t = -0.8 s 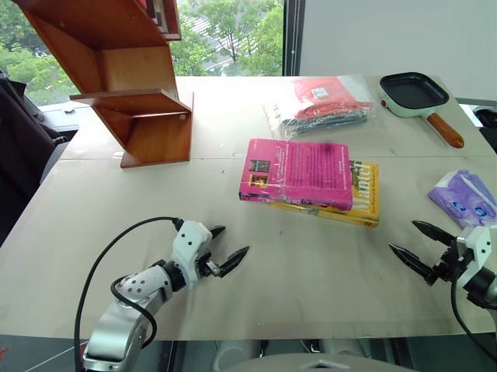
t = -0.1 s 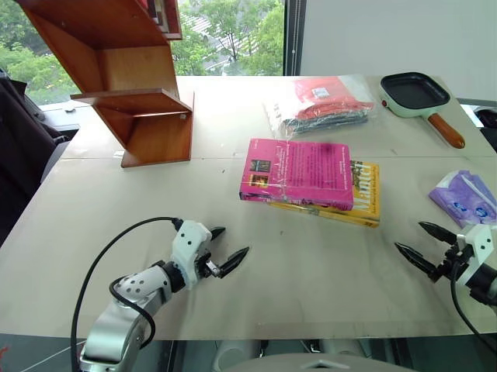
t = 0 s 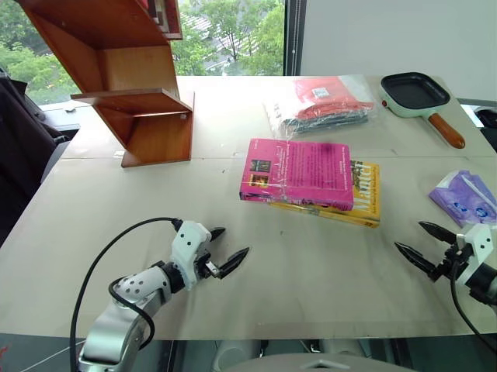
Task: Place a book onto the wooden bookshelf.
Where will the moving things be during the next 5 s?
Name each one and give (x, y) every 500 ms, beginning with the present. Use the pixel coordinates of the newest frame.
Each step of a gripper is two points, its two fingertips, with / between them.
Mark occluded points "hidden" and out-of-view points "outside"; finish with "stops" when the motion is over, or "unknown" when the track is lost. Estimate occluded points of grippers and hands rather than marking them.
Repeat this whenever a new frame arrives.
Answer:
pink paperback book: (297, 172) (297, 172) (293, 171) (286, 173) (283, 175) (284, 182) (283, 189) (290, 191) (292, 191) (294, 189) (292, 174)
left gripper: (226, 229)/(249, 247) (219, 222)/(241, 245) (202, 194)/(226, 222) (197, 184)/(222, 214) (198, 191)/(222, 221) (199, 196)/(222, 224) (200, 198)/(221, 227) (218, 205)/(240, 219) (253, 198)/(260, 212) (275, 188)/(273, 202) (277, 180)/(276, 195)
right gripper: (419, 222)/(394, 243) (413, 213)/(398, 226) (360, 154)/(354, 162) (331, 138)/(329, 143) (328, 148)/(327, 152) (328, 159)/(327, 164) (322, 174)/(322, 178) (342, 163)/(342, 167) (378, 216)/(368, 250) (405, 239)/(388, 290) (406, 223)/(388, 272)

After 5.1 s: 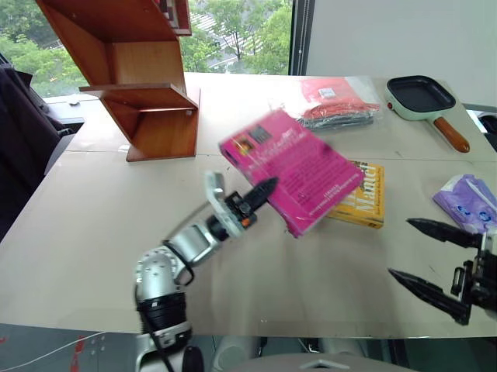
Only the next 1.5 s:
pink paperback book: (291, 171) (230, 130) (169, 88) (128, 57)
left gripper: (278, 178)/(276, 194) (227, 126)/(226, 144) (176, 75)/(175, 94) (141, 40)/(140, 59)
right gripper: (406, 219)/(388, 269) (402, 174)/(386, 219) (398, 129)/(385, 169) (394, 102)/(383, 139)

